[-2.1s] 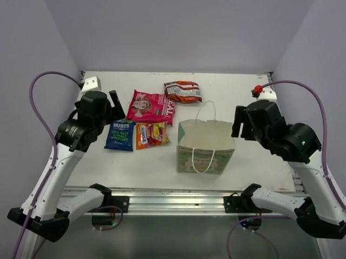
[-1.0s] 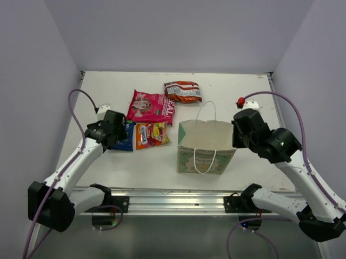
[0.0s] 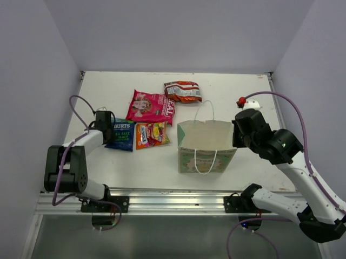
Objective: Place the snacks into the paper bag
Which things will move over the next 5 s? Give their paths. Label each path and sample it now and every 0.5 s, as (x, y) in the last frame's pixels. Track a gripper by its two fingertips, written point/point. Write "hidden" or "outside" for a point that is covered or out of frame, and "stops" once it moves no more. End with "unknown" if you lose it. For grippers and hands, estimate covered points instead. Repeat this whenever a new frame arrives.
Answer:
blue Burts crisp packet: (120, 134) (118, 133) (110, 123) (114, 113) (143, 101) (186, 102) (205, 130) (205, 145) stops
robot's left gripper: (110, 139)/(110, 139) (107, 135)/(107, 135) (105, 124)/(105, 124) (107, 110)/(107, 110) (129, 97)/(129, 97) (170, 95)/(170, 95) (197, 114)/(197, 114) (195, 104)/(195, 104) (133, 115)/(152, 114) (126, 103)/(144, 101) (125, 113)/(140, 111)
robot's right gripper: (234, 136)/(234, 136) (233, 136)/(233, 136) (233, 136)/(233, 136) (232, 136)/(232, 136) (231, 136)/(231, 136) (231, 136)/(231, 136) (231, 137)/(231, 137) (231, 137)/(231, 137) (231, 137)/(231, 137) (229, 137)/(229, 137) (225, 136)/(225, 136)

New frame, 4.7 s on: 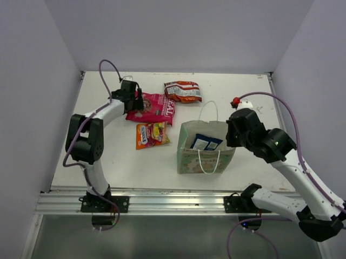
large pink crisp packet: (151, 108) (152, 108) (148, 99) (177, 93) (202, 110) (217, 134) (211, 135) (197, 125) (198, 129) (203, 139) (204, 144)
robot's left gripper: (122, 109)/(139, 107) (135, 111)/(135, 111) (135, 89)/(135, 89) (164, 67)/(164, 67) (203, 87)/(203, 87) (232, 123)/(232, 123) (218, 119)/(218, 119) (196, 100)/(196, 100) (202, 106)/(202, 106) (199, 106)/(221, 116) (116, 78)/(142, 73)

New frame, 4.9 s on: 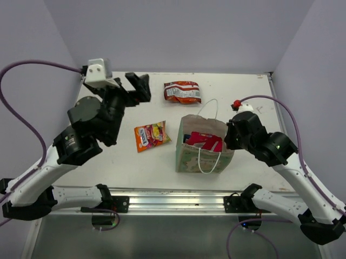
orange Fox's candy packet: (152, 136) (152, 136) (153, 132) (162, 110) (195, 109) (213, 130) (208, 137) (201, 142) stops
robot's left gripper: (124, 78)/(151, 76) (132, 126)/(151, 127) (145, 134)/(160, 135) (151, 126)/(151, 126) (191, 92)/(191, 92) (209, 132)/(209, 132) (200, 140)/(201, 141) (203, 79)/(227, 91) (154, 77)/(171, 77) (160, 92)/(175, 91) (164, 98)/(176, 97)

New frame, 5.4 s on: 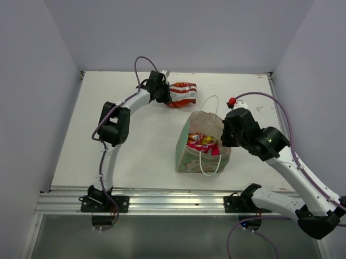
orange Fox's candy packet: (202, 141) (201, 141) hidden hidden (206, 148) (207, 148) stops
red-orange chip packet with white label: (181, 95) (195, 84) (210, 102) (211, 141) (209, 139) (209, 138) (208, 137) (206, 137) (206, 137) (205, 137) (204, 135)
robot's left gripper: (172, 101)/(172, 101) (185, 77)/(185, 77) (206, 123)/(206, 123) (200, 147)/(200, 147) (189, 148)/(189, 148) (196, 145)/(197, 146) (190, 125)/(208, 137) (178, 112)/(195, 119) (182, 120)/(197, 127) (187, 122)/(196, 126) (191, 126)/(191, 126)
robot's right gripper: (222, 138)/(222, 138) (222, 138)/(222, 138) (224, 140)/(224, 140) (228, 142)/(228, 142) stops

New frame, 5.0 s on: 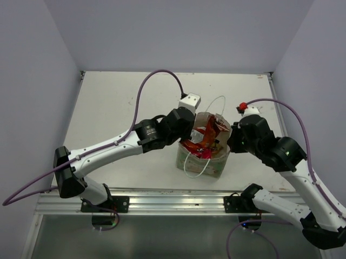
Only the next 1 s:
large pink crisp packet: (201, 151) (192, 151) (179, 151)
orange Fox's candy packet: (208, 145) (197, 144) (184, 144)
red-orange chip packet with white label: (204, 135) (193, 135) (179, 135)
green patterned paper bag: (203, 146) (194, 144) (181, 143)
robot's left gripper: (191, 126)/(191, 126) (174, 125)/(174, 125) (157, 127)/(157, 127)
robot's right gripper: (228, 141)/(228, 141) (217, 135)/(217, 135) (199, 133)/(199, 133)

